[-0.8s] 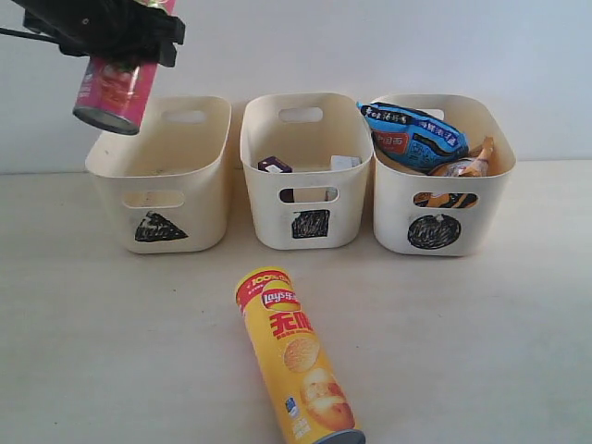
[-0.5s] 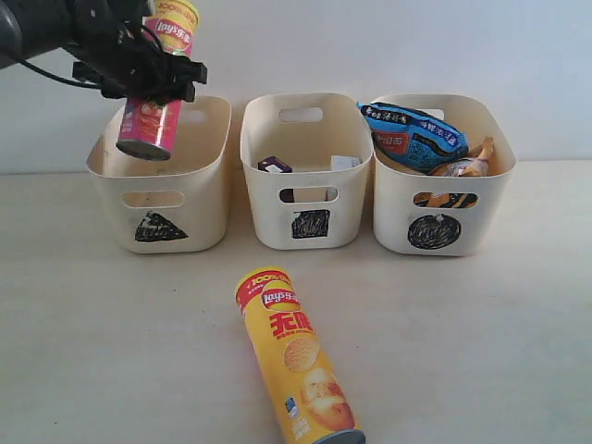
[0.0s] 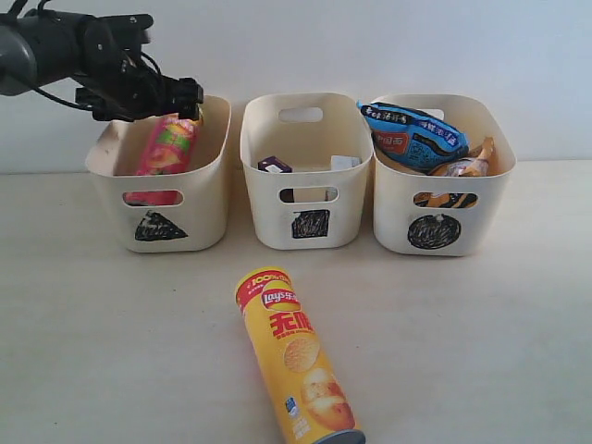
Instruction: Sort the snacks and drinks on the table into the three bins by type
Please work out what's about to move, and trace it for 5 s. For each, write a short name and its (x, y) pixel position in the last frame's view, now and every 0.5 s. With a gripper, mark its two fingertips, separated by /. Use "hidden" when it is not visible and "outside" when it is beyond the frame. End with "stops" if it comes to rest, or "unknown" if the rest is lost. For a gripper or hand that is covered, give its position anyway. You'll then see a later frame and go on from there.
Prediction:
pink chip can: (164, 165) (177, 183) stops
yellow chip can: (298, 359) (298, 359) (298, 359) (298, 359) (298, 359) (298, 359) (270, 363) (173, 211) (107, 63) (158, 76) (150, 160)
robot's left gripper: (138, 118)/(197, 116) (141, 99)/(154, 100) (145, 104)/(149, 105) (199, 285)/(202, 286) (257, 326)/(350, 337) (237, 332)/(322, 332) (247, 358)/(310, 362) (175, 196)/(234, 207) (101, 34)/(153, 34) (148, 68)/(191, 69) (134, 92)/(196, 95)

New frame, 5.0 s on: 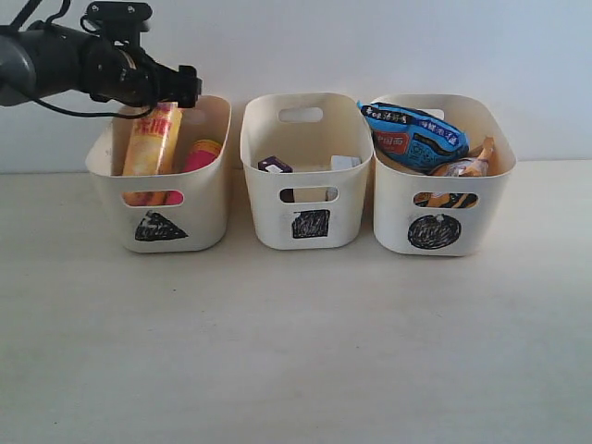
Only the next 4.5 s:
robot's left gripper: (134, 92)/(196, 95) (111, 83)/(118, 85) (52, 96)/(57, 97) outside outside outside outside outside outside outside

